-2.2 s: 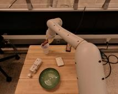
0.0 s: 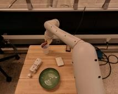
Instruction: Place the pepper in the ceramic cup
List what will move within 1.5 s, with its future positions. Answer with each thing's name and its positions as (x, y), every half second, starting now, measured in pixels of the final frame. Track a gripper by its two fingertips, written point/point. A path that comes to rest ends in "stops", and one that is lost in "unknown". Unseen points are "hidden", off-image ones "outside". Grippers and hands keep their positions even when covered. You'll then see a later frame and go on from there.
red pepper: (44, 44) (45, 46) (45, 48) (45, 48)
robot's right gripper: (49, 45)/(46, 42) (51, 47)/(45, 39) (51, 46)/(45, 38) (50, 45)/(46, 40)

